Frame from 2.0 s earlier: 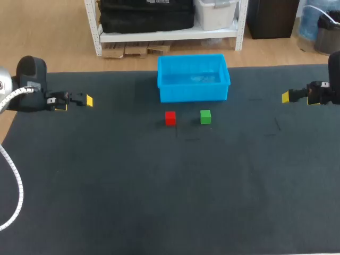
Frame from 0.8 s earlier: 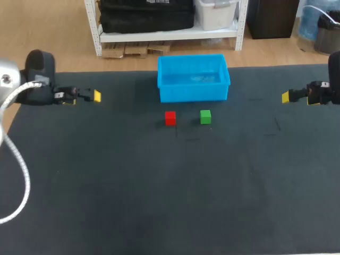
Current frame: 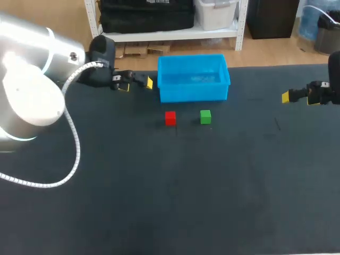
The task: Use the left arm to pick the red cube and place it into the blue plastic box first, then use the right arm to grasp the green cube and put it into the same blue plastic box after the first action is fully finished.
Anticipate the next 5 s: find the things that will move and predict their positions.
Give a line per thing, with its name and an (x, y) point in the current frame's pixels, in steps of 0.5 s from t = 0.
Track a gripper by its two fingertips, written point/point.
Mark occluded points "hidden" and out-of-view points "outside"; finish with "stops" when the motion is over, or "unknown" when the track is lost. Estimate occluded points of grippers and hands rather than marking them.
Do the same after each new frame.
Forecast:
robot's left gripper: (127, 88)/(149, 86) (129, 87)/(151, 85) (135, 92)/(158, 88) (145, 98)/(172, 91) (148, 104)/(177, 99) (150, 105)/(178, 101) (151, 107)/(179, 105) (153, 113)/(181, 111) (153, 119)/(180, 118) stops

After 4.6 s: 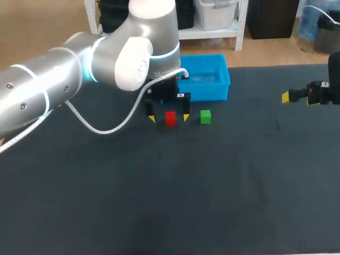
red cube: (170, 118) (170, 118) (170, 118) (172, 114) (172, 104) (171, 90) (169, 84) (166, 80) (162, 79) (160, 76) (163, 69)
robot's left gripper: (154, 120)/(181, 119) (154, 120)/(181, 120) (164, 120)/(173, 120) (165, 120)/(174, 120) (166, 102)/(176, 103) (165, 90)/(176, 90) (164, 88)/(174, 88) (161, 82)/(172, 82) (157, 80)/(167, 81) (156, 78)/(166, 78) (159, 70)/(167, 71)

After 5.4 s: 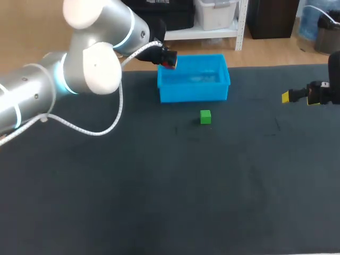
red cube: (169, 64) (173, 67) (175, 70) (177, 75) (178, 82) stops
robot's left gripper: (165, 64)/(173, 65) (170, 67)/(178, 68) (172, 72)/(180, 72) (173, 73)/(181, 74) (170, 69)/(187, 71) (168, 60)/(191, 63) (167, 55)/(191, 58) (156, 61)/(182, 65) (146, 78)/(171, 84) (130, 96)/(155, 104) (121, 109)/(144, 118)

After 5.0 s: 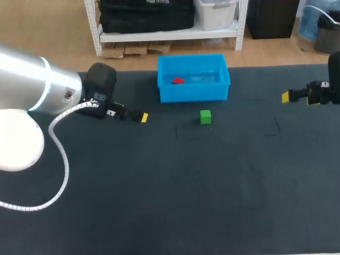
robot's left gripper: (121, 109)/(144, 118) (117, 114)/(137, 123) stops
robot's right gripper: (283, 101)/(307, 102) (283, 101)/(307, 102) (283, 101)/(307, 102) (274, 97)/(299, 92) (256, 97)/(283, 95) (255, 94)/(281, 93) (255, 96)/(282, 96) (244, 96)/(273, 97) (225, 98)/(254, 99) (214, 96)/(242, 96) (207, 94)/(235, 94)

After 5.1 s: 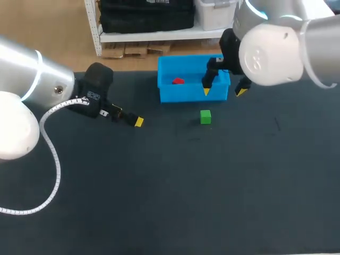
robot's right gripper: (207, 94)/(236, 94) (210, 94)/(239, 93) (201, 97)/(231, 94) (199, 101)/(229, 98) (198, 106)/(227, 103) (197, 111)/(225, 109) (197, 113)/(225, 112) (196, 116)/(224, 115) (195, 118)/(222, 117) (194, 119)/(221, 117) (200, 120)/(214, 120)

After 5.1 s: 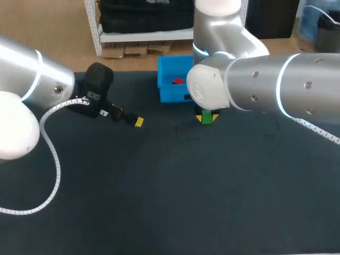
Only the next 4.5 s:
green cube: (207, 117) (208, 116) (208, 108) (208, 94) (209, 81) (211, 79) (211, 75) (213, 74) (213, 72) (211, 70)
robot's right gripper: (202, 120)/(212, 120) (203, 120)/(212, 120) (202, 112)/(212, 111) (202, 99)/(212, 98) (204, 85)/(214, 85) (205, 83)/(216, 83) (205, 77)/(215, 78) (206, 77)/(216, 78) (207, 75)/(217, 76) (206, 73)/(215, 74)

